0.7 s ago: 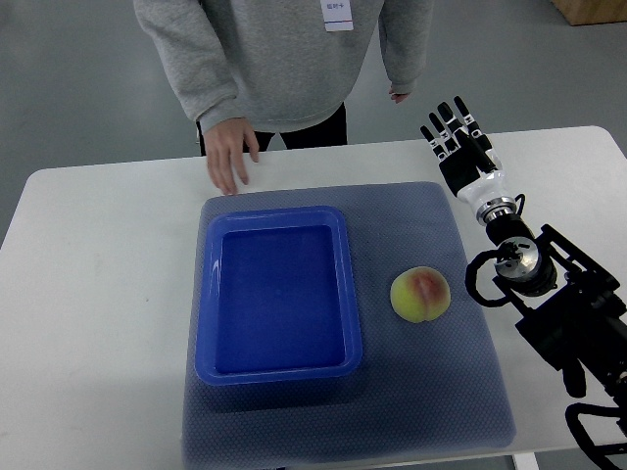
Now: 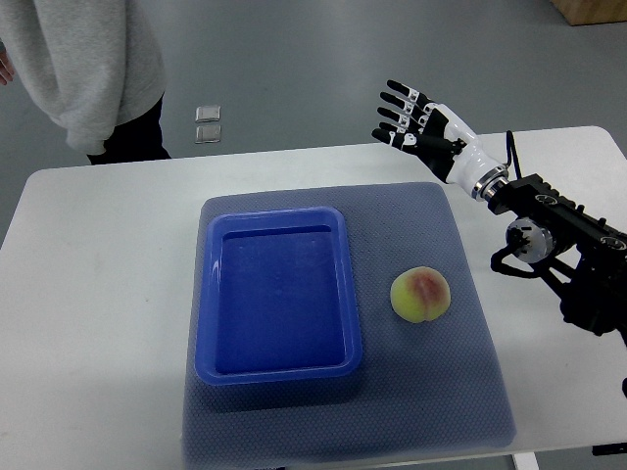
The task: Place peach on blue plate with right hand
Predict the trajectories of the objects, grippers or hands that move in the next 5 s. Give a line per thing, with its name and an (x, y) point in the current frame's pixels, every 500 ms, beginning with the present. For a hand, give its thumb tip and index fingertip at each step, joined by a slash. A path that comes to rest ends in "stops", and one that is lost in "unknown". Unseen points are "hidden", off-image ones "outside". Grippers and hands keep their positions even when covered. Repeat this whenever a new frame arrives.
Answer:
yellow-red peach: (420, 294) (420, 294) (420, 294) (420, 294) (420, 294) (419, 295) (357, 256) (294, 217) (267, 202) (283, 227) (269, 270)
black and white robot hand: (382, 135)/(390, 84) (405, 189)/(390, 143) (427, 243)/(389, 202) (450, 297)/(389, 261) (444, 305)/(390, 273) (438, 314)/(392, 284) (376, 277)/(330, 245) (314, 239)/(268, 206) (283, 224)/(242, 189) (294, 248)/(262, 211) (280, 292)/(246, 256)

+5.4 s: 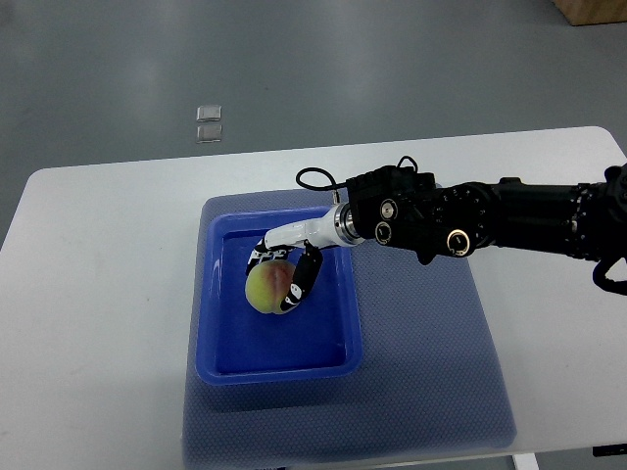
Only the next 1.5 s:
black and white robot hand: (285, 307)/(249, 272) (262, 274)/(209, 223) (354, 160)/(344, 112) (409, 92)/(424, 46)

